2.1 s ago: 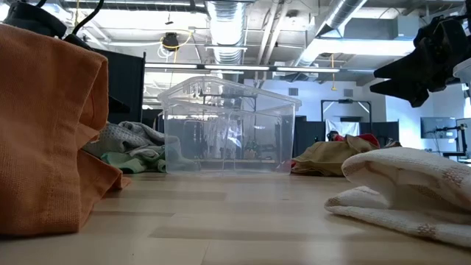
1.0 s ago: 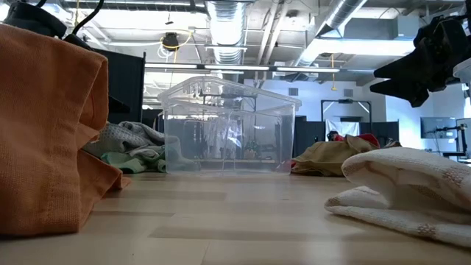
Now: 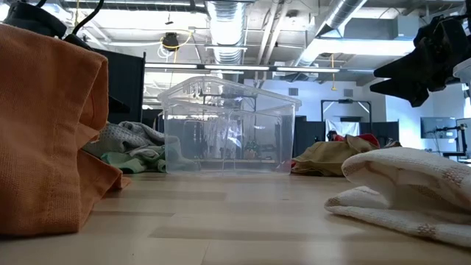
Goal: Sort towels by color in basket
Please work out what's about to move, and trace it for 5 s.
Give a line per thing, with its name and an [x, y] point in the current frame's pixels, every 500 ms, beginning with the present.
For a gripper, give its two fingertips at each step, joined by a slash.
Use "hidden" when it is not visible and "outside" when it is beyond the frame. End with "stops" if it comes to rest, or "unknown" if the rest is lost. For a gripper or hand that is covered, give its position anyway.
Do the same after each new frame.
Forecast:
robot's right gripper: [373, 74]/[369, 88] [373, 74]/[369, 88] [373, 74]/[369, 88] [373, 74]/[369, 88] [373, 74]/[369, 88] [371, 58]/[368, 77] [378, 18]/[370, 41] outside/[370, 20] outside/[352, 5] outside outside

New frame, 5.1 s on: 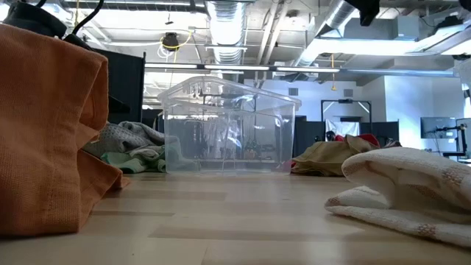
robot's right gripper: outside outside outside outside outside outside outside/[312, 13] [321, 8]/[315, 25] [327, 55]/[326, 63] [345, 84]/[348, 89] [353, 97]/[359, 100]

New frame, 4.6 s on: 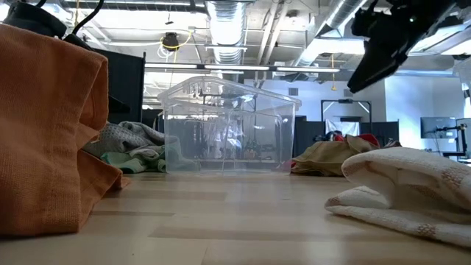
robot's right gripper: [347, 87]/[350, 91] [352, 96]/[358, 99] [349, 104]/[359, 105] [343, 124]/[358, 123] [333, 123]/[348, 124] [331, 135]/[346, 135] [340, 140]/[356, 139] [339, 139]/[356, 138] [343, 138]/[349, 138] [344, 138]/[347, 138] [343, 138]/[343, 138]

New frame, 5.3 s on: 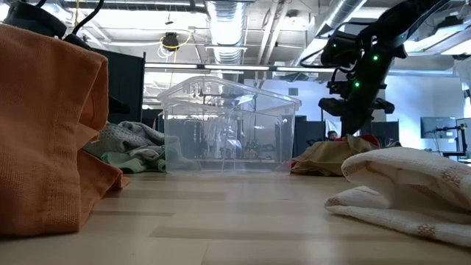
red towel: [336, 152] [336, 151] [336, 151] [336, 151] [336, 151] [336, 152] [335, 151] [335, 151] [334, 149] [332, 136] [332, 123]
robot's right gripper: [342, 137]/[342, 137] [337, 122]/[337, 122] [342, 114]/[343, 114] [331, 116]/[339, 114] [334, 129]/[347, 123] [331, 140]/[344, 133] [334, 141]/[345, 136] [335, 139]/[336, 139] [332, 136]/[332, 135] [329, 107]/[330, 107] [329, 89]/[329, 89]

